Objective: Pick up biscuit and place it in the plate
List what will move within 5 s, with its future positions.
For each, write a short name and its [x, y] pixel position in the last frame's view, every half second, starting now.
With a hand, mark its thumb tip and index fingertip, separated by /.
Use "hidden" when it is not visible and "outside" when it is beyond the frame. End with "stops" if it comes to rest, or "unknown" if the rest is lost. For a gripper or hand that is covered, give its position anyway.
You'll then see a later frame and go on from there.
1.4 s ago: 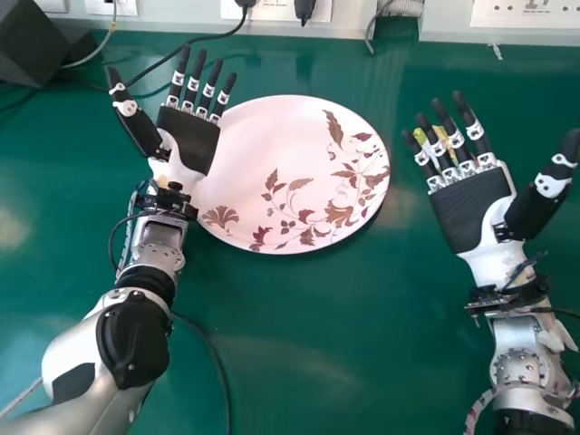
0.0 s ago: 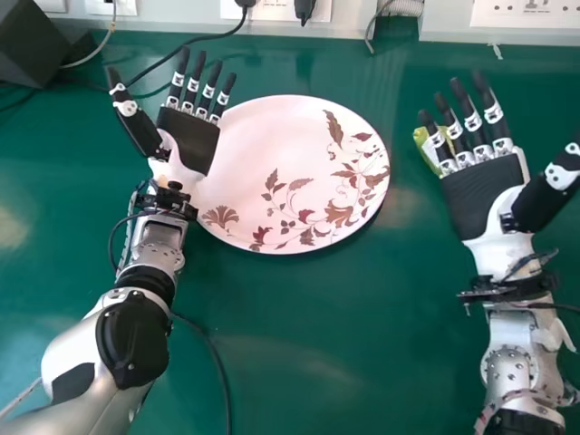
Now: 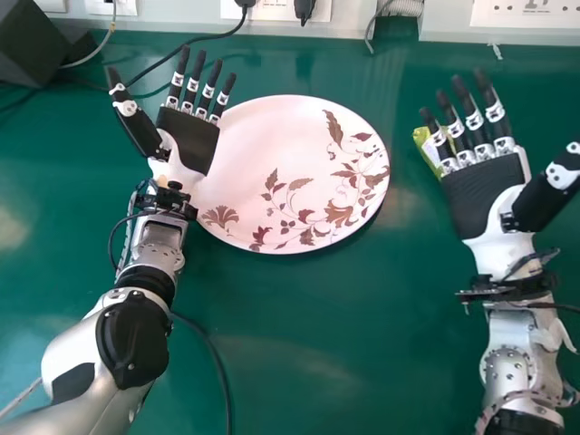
right hand: [578, 121]/[478, 70] [538, 112]/[479, 52] [497, 103]/[481, 33] [455, 94]/[481, 17] [414, 98]/[468, 20] [390, 105]/[458, 23] [383, 116]/[457, 41] [385, 119]/[456, 44] [391, 122]/[456, 52] [399, 122]/[459, 63] [408, 124]/[466, 72]

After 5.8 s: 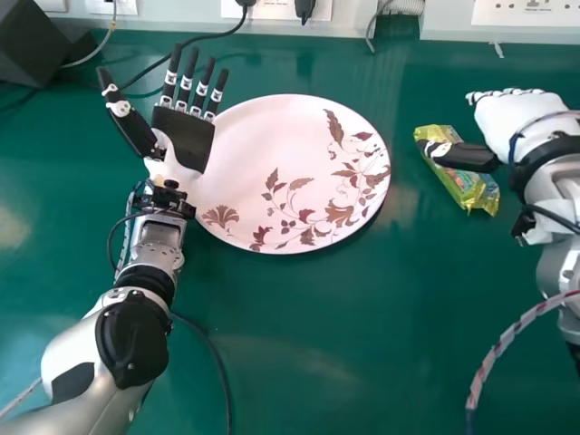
right hand: [418, 143]/[467, 102] [422, 154]/[467, 118] [427, 161]/[470, 129] [429, 165]/[471, 134] [427, 170]/[466, 140] [428, 174]/[464, 144] [429, 177]/[466, 146] [429, 178]/[467, 147] stops

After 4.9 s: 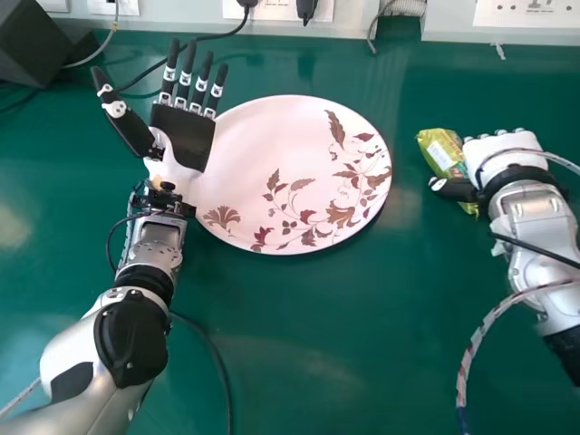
yellow-green biscuit packet: [459, 173] [459, 173] [459, 173] [462, 174] [465, 175] [466, 167] [466, 158] [466, 146] [457, 133] [443, 123] [424, 116]
right hand: [430, 182]/[468, 150] [433, 182]/[469, 151] [434, 181]/[470, 154] [435, 179]/[471, 154] [437, 178]/[474, 154] [438, 169]/[475, 145] [439, 159]/[476, 134] [438, 148]/[476, 121] [428, 134]/[467, 106] [414, 124]/[452, 95] [397, 119]/[433, 87]

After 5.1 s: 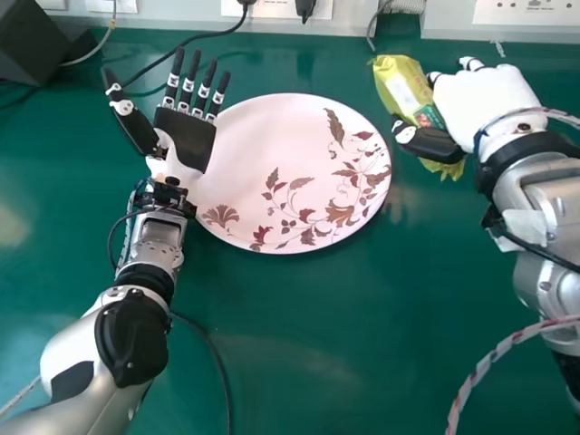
yellow-green biscuit packet: [420, 115] [404, 113] [385, 114] [366, 117] [353, 128] [339, 140] [333, 150] [329, 159] [326, 158] [324, 159] [325, 167]
right hand: [393, 118]/[429, 85] [379, 116]/[413, 82] [360, 118]/[393, 83] [342, 121]/[374, 86] [327, 131]/[358, 98] [313, 141]/[342, 111] [308, 152]/[337, 122] [304, 162]/[333, 133] [301, 160]/[329, 132] [300, 162]/[324, 133] [299, 173]/[313, 136]

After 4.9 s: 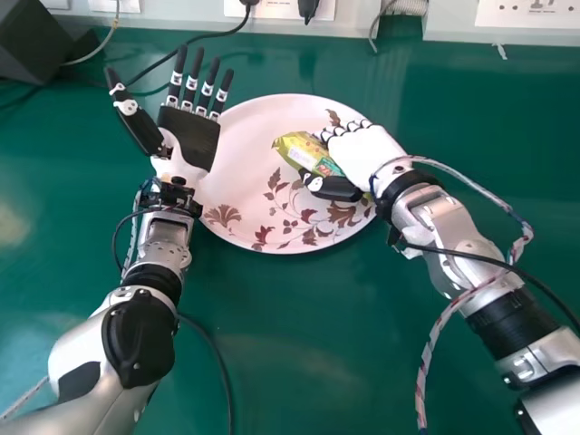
left hand: [108, 67]/[184, 44] [110, 63]/[186, 39] [111, 63]/[187, 40] [113, 63]/[187, 41] [114, 63]/[187, 42] [115, 64]/[188, 43] [115, 64]/[188, 43] [119, 65]/[190, 44] [125, 65]/[194, 47] [129, 66]/[196, 50] [125, 70]/[192, 54]
right hand: [301, 170]/[313, 136] [293, 186]/[315, 134] [294, 184]/[321, 126] [290, 169]/[319, 108] [289, 151]/[321, 85] [292, 131]/[329, 62] [295, 117]/[334, 43] [302, 109]/[343, 28] [323, 97]/[363, 12] [366, 69]/[394, 1] [426, 39]/[425, 0]

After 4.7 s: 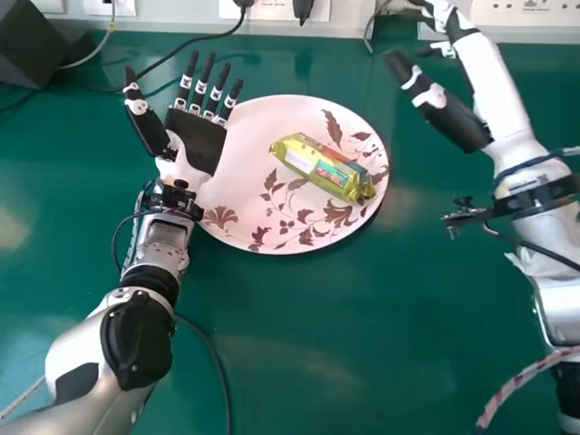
left hand: [129, 67]/[196, 52] [123, 73]/[189, 55] [105, 71]/[179, 52] [103, 72]/[176, 53] [108, 74]/[177, 59] [113, 76]/[179, 66] [114, 74]/[182, 63] stops
right hand: [387, 53]/[406, 0] [451, 29]/[438, 0] [533, 27]/[465, 2] [567, 37]/[477, 18] [550, 68]/[465, 52] [533, 100]/[453, 86] [546, 111]/[456, 95] [573, 108]/[469, 88] [572, 112]/[473, 93] [573, 126]/[473, 106] [578, 131]/[477, 107]

